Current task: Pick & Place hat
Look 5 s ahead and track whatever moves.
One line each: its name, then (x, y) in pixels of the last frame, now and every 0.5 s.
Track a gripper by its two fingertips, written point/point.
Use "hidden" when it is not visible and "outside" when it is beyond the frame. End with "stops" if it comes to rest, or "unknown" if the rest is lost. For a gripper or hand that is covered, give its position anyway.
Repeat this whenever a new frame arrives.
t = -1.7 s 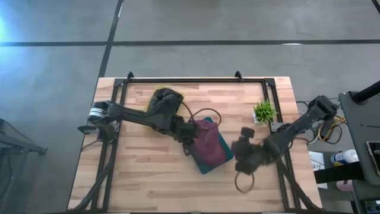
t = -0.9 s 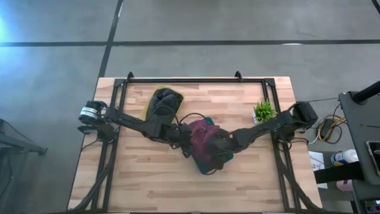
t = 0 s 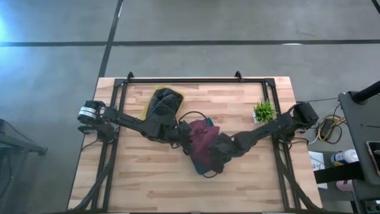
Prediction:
robot's left gripper: (189, 135)/(193, 140) (194, 137)/(197, 143) (199, 127)/(202, 133) (203, 121)/(204, 127) (209, 124)/(209, 129) (205, 129)/(206, 133) (203, 132)/(203, 133) (197, 125)/(197, 127) (198, 121)/(199, 124) (198, 124)/(198, 127) (195, 148)/(196, 151)
robot's right gripper: (212, 158)/(213, 154) (219, 153)/(220, 148) (219, 153)/(220, 149) (213, 158)/(214, 155) (214, 156)/(214, 154) (214, 155)/(214, 153) (214, 154)/(215, 151) (215, 153)/(216, 151) (215, 154)/(215, 151) (214, 154)/(214, 149) (222, 132)/(223, 128)

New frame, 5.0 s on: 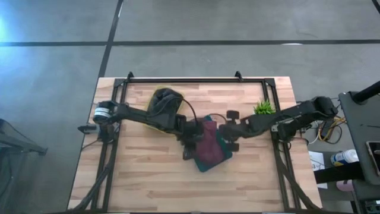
maroon cap: (204, 142) (204, 142) (204, 142) (204, 142) (204, 142) (204, 142) (206, 140) (207, 139) (207, 139) (206, 135) (205, 131)
teal tray: (205, 144) (206, 144) (206, 144) (206, 144) (206, 144) (206, 144) (207, 141) (209, 141) (210, 141) (207, 137) (204, 134)
robot's left gripper: (196, 149)/(196, 152) (196, 146)/(196, 149) (196, 142)/(197, 145) (188, 135)/(189, 138) (181, 148)/(183, 150) (183, 146)/(184, 149) (186, 140)/(188, 142) (188, 139)/(190, 141) (188, 140)/(189, 142) (190, 131)/(192, 133) (183, 115)/(185, 117)
robot's right gripper: (223, 134)/(223, 129) (213, 130)/(213, 127) (208, 134)/(207, 131) (212, 126)/(211, 122) (214, 128)/(214, 125) (212, 136)/(211, 133) (211, 132)/(211, 129) (218, 135)/(217, 129) (224, 133)/(223, 124) (236, 151)/(234, 142) (225, 141)/(227, 131)

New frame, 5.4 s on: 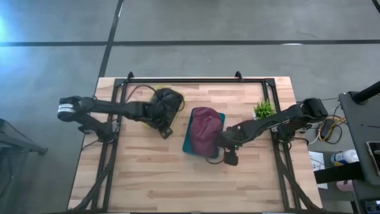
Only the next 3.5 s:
maroon cap: (205, 131) (202, 129) (201, 122) (201, 118) stops
teal tray: (204, 134) (201, 131) (201, 124) (202, 121) stops
dark gray cap: (164, 109) (171, 117) (169, 119) stops
yellow tray: (162, 109) (169, 119) stops
robot's left gripper: (166, 124)/(167, 126) (176, 138)/(177, 140) (181, 138)/(183, 140) (180, 134)/(182, 136) (151, 127)/(153, 129) (162, 134)/(163, 136) (160, 126)/(160, 128) (143, 130)/(141, 133)
robot's right gripper: (225, 156)/(226, 148) (217, 144)/(219, 136) (218, 132)/(221, 125) (220, 130)/(223, 123) (229, 140)/(232, 133) (229, 153)/(230, 145) (245, 157)/(242, 150) (244, 153)/(240, 146)

